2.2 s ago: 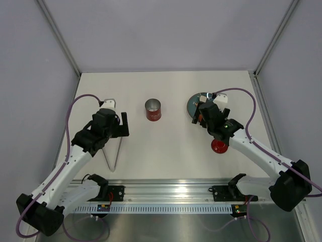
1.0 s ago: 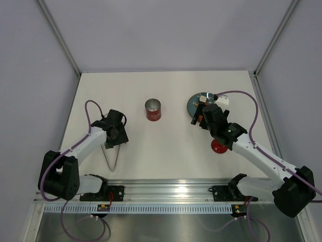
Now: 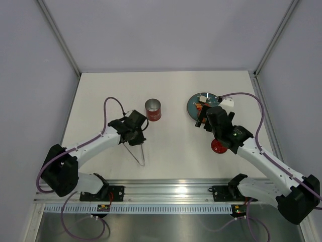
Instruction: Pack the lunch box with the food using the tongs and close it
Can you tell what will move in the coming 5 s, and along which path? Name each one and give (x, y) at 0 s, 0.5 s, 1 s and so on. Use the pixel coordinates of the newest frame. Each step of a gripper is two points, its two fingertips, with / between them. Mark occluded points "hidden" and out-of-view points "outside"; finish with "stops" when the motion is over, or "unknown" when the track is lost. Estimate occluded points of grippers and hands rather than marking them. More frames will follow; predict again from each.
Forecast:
metal tongs: (131, 142) (159, 145) (173, 144) (178, 142) (178, 142) (178, 142) (178, 142) (176, 141) (173, 140) (174, 143) (176, 142)
robot's left gripper: (142, 142)/(142, 142) (171, 149)/(171, 149) (188, 143)/(188, 143) (183, 142)/(195, 141) (147, 117)/(158, 114) (128, 122)/(143, 118) (127, 126)/(142, 123) (127, 127)/(142, 124) stops
robot's right gripper: (199, 118)/(217, 123) (209, 119)/(228, 124) (214, 120)/(232, 127) (215, 122)/(234, 128) (196, 129)/(214, 131) (178, 145)/(194, 142) (176, 150)/(191, 146) (174, 153)/(189, 147) (170, 150)/(185, 144) (170, 149)/(182, 145) (178, 149)/(179, 149)

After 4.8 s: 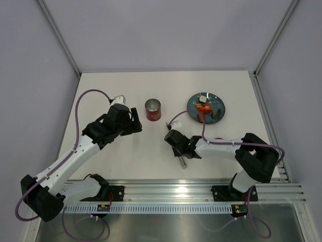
metal tongs: (176, 145) (181, 136) (199, 124) (207, 121) (205, 117) (206, 116) (208, 115) (207, 116) (207, 116) stops
robot's left gripper: (126, 128)/(141, 125) (123, 125)/(139, 122) (121, 126)/(137, 123) (117, 123)/(134, 121) stops
robot's right gripper: (176, 150)/(178, 149) (179, 140)/(180, 140) (198, 129)/(200, 129) (204, 126)/(209, 126) (202, 124)/(209, 124) (204, 123)/(211, 123) (205, 120)/(213, 120) (204, 121)/(212, 122) (204, 122)/(211, 122) (204, 122)/(212, 123) (203, 123)/(209, 124)

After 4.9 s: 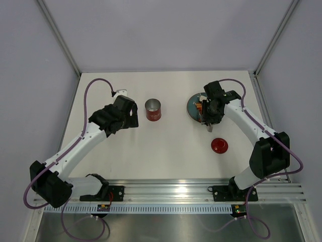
metal tongs: (206, 118) (205, 120) (206, 119) (206, 119) (206, 118) (206, 114) (201, 111) (196, 108) (192, 108) (189, 109) (187, 110)
red cylindrical lunch box: (153, 110) (153, 110) (153, 110) (162, 111) (171, 112) (178, 112) stops
orange-brown meat piece: (201, 117) (201, 117) (200, 117) (200, 117) (201, 116) (201, 110) (196, 105) (191, 101) (186, 100) (183, 101) (180, 103)
robot's left gripper: (116, 123)/(133, 121) (117, 118)/(130, 111) (131, 112)/(141, 106) (143, 113)/(153, 109) (152, 117)/(163, 113) (159, 117)/(170, 115) (156, 118)/(167, 116) (152, 109)/(164, 106) (157, 112)/(168, 109) stops
robot's right gripper: (203, 123)/(209, 124) (203, 125)/(208, 125) (203, 124)/(209, 124) (203, 124)/(209, 125) (204, 122)/(210, 123) (204, 118)/(210, 119) (203, 113)/(209, 114) (195, 109)/(201, 109) (189, 111)/(195, 111) (186, 112)/(191, 112) (184, 113)/(190, 113)

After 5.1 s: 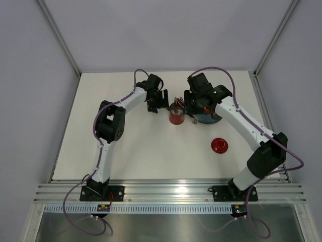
metal tongs: (186, 110) (185, 111) (186, 110) (197, 107) (210, 104) (211, 104) (208, 103) (206, 103) (205, 103) (204, 104) (203, 105)
orange-brown meat piece: (180, 103) (179, 104) (178, 111) stops
robot's left gripper: (158, 112)/(169, 110) (158, 112)/(169, 110) (158, 113)/(169, 111) (157, 114)/(168, 112) (141, 111)/(153, 108) (135, 114)/(148, 112) stops
robot's right gripper: (184, 113)/(190, 113) (183, 114)/(190, 114) (182, 114)/(189, 114) (192, 106)/(196, 106) (208, 107)/(212, 107) (206, 105)/(213, 107) (204, 104)/(211, 106) (203, 103)/(211, 105) (203, 103)/(211, 105) (201, 105)/(209, 107) (200, 105)/(208, 107)

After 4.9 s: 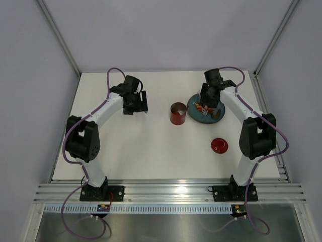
metal tongs: (203, 105) (203, 107) (203, 107) (203, 106) (203, 107) (203, 107) (203, 108) (206, 105) (207, 104) (194, 107) (189, 110)
white food cube: hidden hidden hidden hidden hidden hidden (202, 100) (202, 98) (200, 97) (187, 101) (182, 104)
robot's right gripper: (200, 104)/(208, 107) (201, 108)/(208, 111) (200, 108)/(207, 110) (200, 107)/(207, 110) (199, 108)/(206, 110) (199, 109)/(207, 111) (201, 110)/(206, 112) (204, 105)/(210, 106) (205, 104)/(211, 105) (189, 111)/(195, 111) (187, 113)/(193, 113)

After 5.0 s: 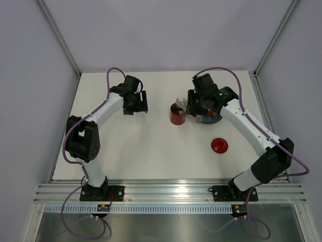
metal tongs: (189, 110) (188, 110) (188, 111) (189, 109) (198, 108) (217, 111) (215, 114) (214, 114) (214, 115) (211, 114) (211, 113)
robot's right gripper: (187, 113)/(193, 113) (186, 113)/(193, 113) (185, 113)/(193, 114) (187, 113)/(191, 113) (194, 108)/(198, 108) (214, 118)/(218, 119) (210, 119)/(216, 121) (208, 118)/(215, 120) (208, 120)/(216, 122) (207, 119)/(213, 121) (207, 120)/(212, 121)

